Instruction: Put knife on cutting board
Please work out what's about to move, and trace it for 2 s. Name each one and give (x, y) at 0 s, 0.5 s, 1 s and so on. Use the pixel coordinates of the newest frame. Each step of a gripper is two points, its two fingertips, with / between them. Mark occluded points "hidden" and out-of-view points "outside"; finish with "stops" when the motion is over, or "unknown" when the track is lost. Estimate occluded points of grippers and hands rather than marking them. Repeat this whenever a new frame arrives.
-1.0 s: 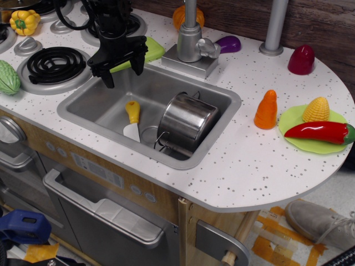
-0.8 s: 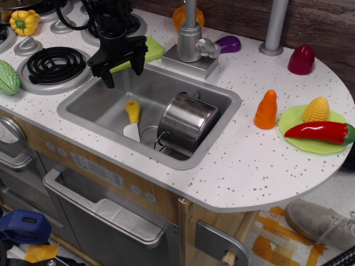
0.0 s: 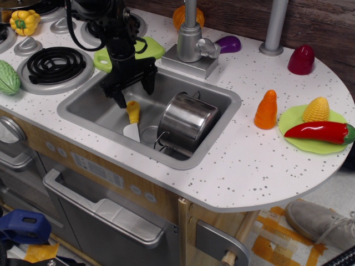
toy knife with yellow handle: (133, 126) (133, 126) (138, 127) (134, 118) (130, 109)
black robot gripper: (123, 107)/(150, 94) (125, 118)/(151, 104) (130, 127)/(154, 112) (124, 115)/(144, 103) (118, 103)/(134, 94)

